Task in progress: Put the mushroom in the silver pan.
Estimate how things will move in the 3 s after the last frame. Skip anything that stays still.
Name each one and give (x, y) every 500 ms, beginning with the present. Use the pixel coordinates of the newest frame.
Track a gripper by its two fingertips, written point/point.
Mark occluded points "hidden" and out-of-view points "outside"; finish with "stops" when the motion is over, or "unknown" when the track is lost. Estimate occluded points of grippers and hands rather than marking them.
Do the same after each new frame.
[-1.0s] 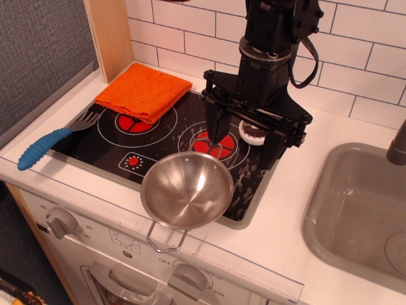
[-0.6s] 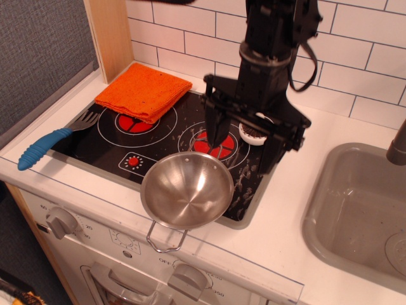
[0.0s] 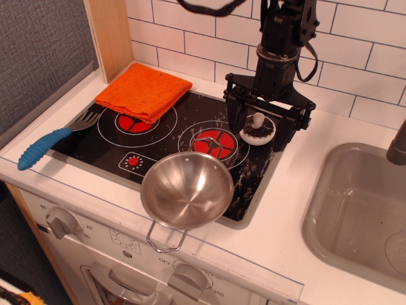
white and brown mushroom: (257, 129) (255, 130) (258, 134) (248, 140) (228, 146) (203, 172) (178, 198)
black robot gripper: (235, 132)/(278, 151) (235, 131)/(273, 146) (246, 130)/(266, 136) (239, 136)/(255, 141) (216, 140)/(235, 146) (182, 145)/(219, 159) (148, 151)/(202, 172)

